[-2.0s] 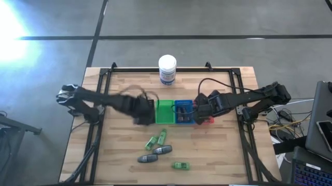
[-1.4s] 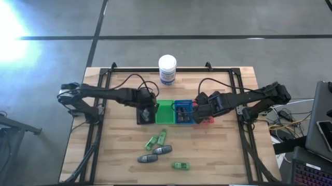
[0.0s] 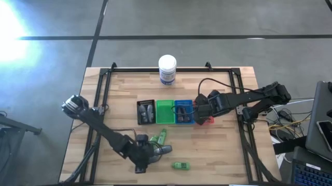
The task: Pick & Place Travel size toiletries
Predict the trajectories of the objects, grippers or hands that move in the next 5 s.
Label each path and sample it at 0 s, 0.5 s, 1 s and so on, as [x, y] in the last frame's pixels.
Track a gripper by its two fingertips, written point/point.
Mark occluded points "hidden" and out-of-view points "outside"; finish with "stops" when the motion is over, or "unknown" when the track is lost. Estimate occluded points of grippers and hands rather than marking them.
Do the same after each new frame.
gray roll-on deodorant: [148, 159] hidden hidden hidden hidden hidden hidden hidden [145, 113] stops
robot's left gripper: [152, 151]/[151, 164] [153, 152]/[154, 165] [152, 154]/[152, 162] [148, 138]/[153, 144] [148, 109]/[146, 116] [148, 107]/[143, 111] [151, 108]/[144, 114] [158, 125]/[150, 134] [167, 151]/[160, 160] [168, 152]/[163, 161] [160, 122]/[165, 128]
robot's right gripper: [197, 111]/[205, 102] [199, 111]/[206, 101] [201, 111]/[208, 102] [201, 111]/[208, 102] [200, 110]/[208, 102] [200, 109]/[208, 102] [200, 110]/[208, 101] [201, 110]/[208, 101] [201, 110]/[209, 101] [203, 112]/[210, 103] [206, 111]/[213, 103]

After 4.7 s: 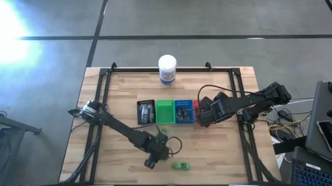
small green bottle: hidden [150, 141] [150, 141] [150, 141] hidden hidden hidden [167, 110] [168, 110] hidden [168, 111]
robot's left gripper: [166, 151]/[163, 159] [153, 104]/[159, 106] [147, 104]/[155, 105] [152, 104]/[160, 107] [151, 131]/[156, 141] [153, 135]/[157, 144] [155, 137]/[157, 141] [170, 107]/[174, 108] [164, 105]/[170, 106] [167, 131]/[164, 140] [168, 132]/[164, 139]
robot's right gripper: [205, 112]/[212, 103] [205, 109]/[213, 101] [204, 108]/[213, 101] [205, 109]/[213, 101] [205, 110]/[213, 102] [205, 110]/[214, 102] [206, 110]/[214, 102] [208, 105]/[218, 99] [208, 107]/[218, 100] [208, 111]/[217, 103] [207, 114]/[215, 106]

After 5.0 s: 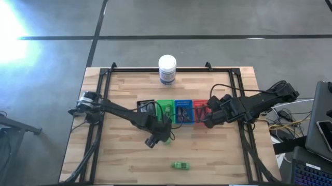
small green bottle: [164, 137] [164, 137] [167, 134] [170, 123] [164, 114] stops
small green bottle: [181, 166] [181, 166] [181, 166] [181, 166] [181, 166] [181, 166] [181, 166] [181, 166] [180, 164] [179, 158] hidden
robot's left gripper: [168, 132]/[164, 139] [168, 131]/[164, 138] [166, 132]/[162, 138] [168, 115]/[170, 119] [162, 111]/[167, 112] [167, 116]/[172, 122] [166, 137]/[165, 145] [159, 140]/[157, 149] [155, 140]/[152, 148] [145, 129]/[143, 138] [138, 122]/[137, 130]
robot's right gripper: [207, 114]/[215, 106] [205, 114]/[214, 106] [205, 115]/[214, 107] [205, 114]/[214, 106] [205, 113]/[214, 104] [200, 124]/[207, 114] [194, 162]/[194, 149] [184, 174]/[185, 160] [181, 172]/[183, 161] [178, 159]/[179, 155] [167, 116]/[170, 114]

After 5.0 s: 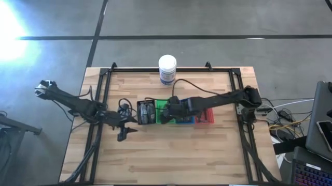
robot's left gripper: [138, 122]/[137, 130] [135, 120]/[134, 128] [135, 118]/[134, 125] [122, 106]/[119, 113] [127, 104]/[125, 110] [131, 109]/[130, 114] [130, 107]/[130, 112] stops
robot's right gripper: [167, 116]/[170, 114] [163, 113]/[170, 111] [167, 116]/[174, 109] [186, 121]/[185, 111] [204, 121]/[200, 111] [213, 120]/[207, 111] [209, 123]/[205, 114] [208, 123]/[205, 114] [208, 123]/[205, 114] [208, 123]/[205, 114] [213, 118]/[210, 106]

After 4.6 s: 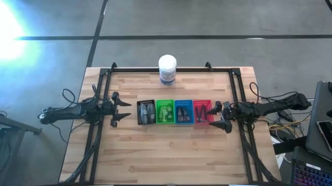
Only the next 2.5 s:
robot's right gripper: [208, 123]/[205, 114] [214, 119]/[211, 106] [213, 122]/[209, 110] stops

